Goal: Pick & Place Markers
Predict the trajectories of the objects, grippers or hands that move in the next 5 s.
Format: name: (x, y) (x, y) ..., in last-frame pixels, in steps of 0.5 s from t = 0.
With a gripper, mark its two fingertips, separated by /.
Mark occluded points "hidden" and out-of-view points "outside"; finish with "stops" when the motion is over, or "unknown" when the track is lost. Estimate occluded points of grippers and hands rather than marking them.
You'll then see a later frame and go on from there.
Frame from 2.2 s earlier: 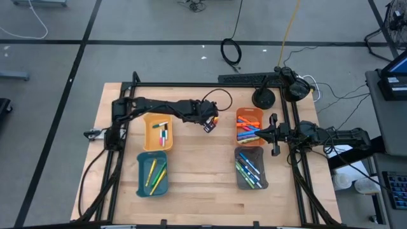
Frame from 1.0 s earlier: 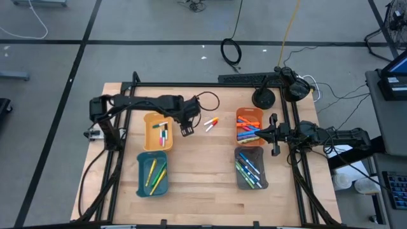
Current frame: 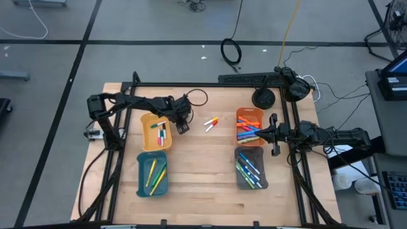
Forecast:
robot's left gripper: (182, 119)/(185, 124) (184, 121)/(184, 122) (191, 118)/(191, 119) (168, 123)/(170, 123) (158, 127)/(160, 128) (162, 123)/(168, 127) (201, 110)/(205, 117) (210, 113)/(212, 119) (209, 117)/(212, 123) (211, 122)/(212, 125) (212, 124)/(212, 125)

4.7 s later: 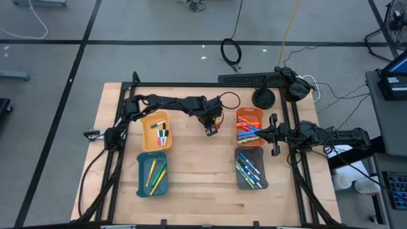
white marker with yellow cap: (214, 122) (212, 118) hidden hidden hidden hidden hidden hidden hidden hidden (149, 137)
robot's left gripper: (212, 124)/(212, 124) (211, 119)/(211, 120) (205, 115)/(206, 116) (192, 115)/(198, 119) (191, 117)/(197, 120) (193, 120)/(194, 120) (192, 116)/(193, 117) (164, 119)/(165, 120) (151, 134)/(153, 135) (152, 135)/(157, 137) (181, 121)/(187, 126)

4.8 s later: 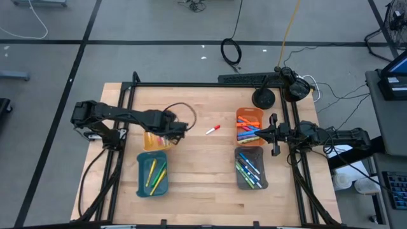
white marker with red cap: (213, 129) (213, 129) (213, 129) (213, 129) (213, 129) (212, 129) (209, 126) (206, 124) hidden hidden hidden
robot's left gripper: (159, 129)/(165, 133) (205, 111)/(209, 116) (214, 124)/(218, 131) (214, 121)/(217, 128) (213, 125)/(216, 132) (213, 126)/(215, 132) (212, 129)/(212, 131) (208, 123)/(208, 125) (171, 121)/(173, 122) (152, 125)/(155, 126) (152, 127)/(159, 131)

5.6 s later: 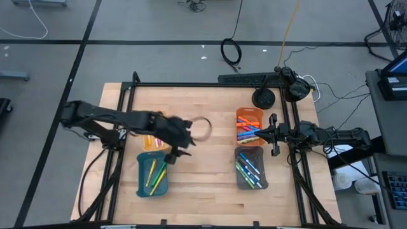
robot's left gripper: (194, 145)/(191, 154) (176, 130)/(173, 140) (156, 118)/(155, 127) (158, 115)/(158, 124) (159, 120)/(160, 129) (158, 115)/(160, 123) stops

